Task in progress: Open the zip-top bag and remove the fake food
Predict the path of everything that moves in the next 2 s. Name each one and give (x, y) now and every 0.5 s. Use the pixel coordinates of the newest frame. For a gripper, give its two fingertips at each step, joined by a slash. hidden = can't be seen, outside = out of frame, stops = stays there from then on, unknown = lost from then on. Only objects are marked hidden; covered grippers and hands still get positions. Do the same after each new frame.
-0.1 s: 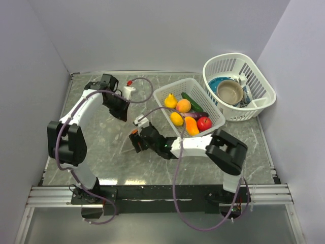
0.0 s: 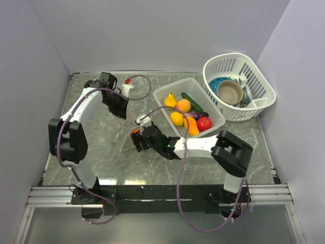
clear zip-top bag: (123, 130) (129, 130) (133, 131) (130, 132) (127, 133)
small orange fake food: (136, 132) (163, 127) (183, 123) (171, 126) (161, 128)
white rectangular basket: (189, 108) (189, 108) (188, 109) (181, 114) (175, 118)
yellow pear: (171, 101) (170, 102) (169, 103) (166, 104) (163, 106)
green cucumber: (192, 102) (192, 102) (192, 103) (190, 108) (188, 113)
orange mango: (191, 126) (191, 127) (188, 128) (174, 132) (162, 136)
red apple: (204, 124) (204, 124) (202, 125) (190, 132) (179, 138)
robot's left gripper: (126, 118)/(126, 118) (129, 117)/(129, 117) (127, 116)/(131, 119) (122, 114)/(132, 121) (118, 113)/(128, 119)
robot's right gripper: (134, 142)/(145, 134) (175, 111)/(189, 111) (180, 120)/(196, 120) (157, 132)/(172, 128) (159, 123)/(176, 120)

